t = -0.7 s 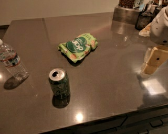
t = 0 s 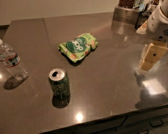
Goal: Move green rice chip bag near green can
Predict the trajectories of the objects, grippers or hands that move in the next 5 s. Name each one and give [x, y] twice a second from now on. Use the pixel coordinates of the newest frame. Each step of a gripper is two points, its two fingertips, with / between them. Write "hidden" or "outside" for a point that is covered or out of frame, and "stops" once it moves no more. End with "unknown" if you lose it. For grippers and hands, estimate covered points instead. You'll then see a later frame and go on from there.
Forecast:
green rice chip bag: [78, 47] [78, 47] [78, 47] [78, 47] [78, 47] [78, 47] [78, 47] [78, 48] [78, 50] [79, 52] [81, 55]
robot gripper: [142, 72]/[143, 57] [130, 67]/[131, 53] [118, 61]/[119, 48] [107, 55]/[108, 44] [99, 51]/[100, 41] [91, 49]/[92, 39] [84, 50]/[86, 40] [78, 49]/[80, 41] [78, 47]/[78, 42] [80, 45]/[80, 43] [84, 47]/[83, 45]

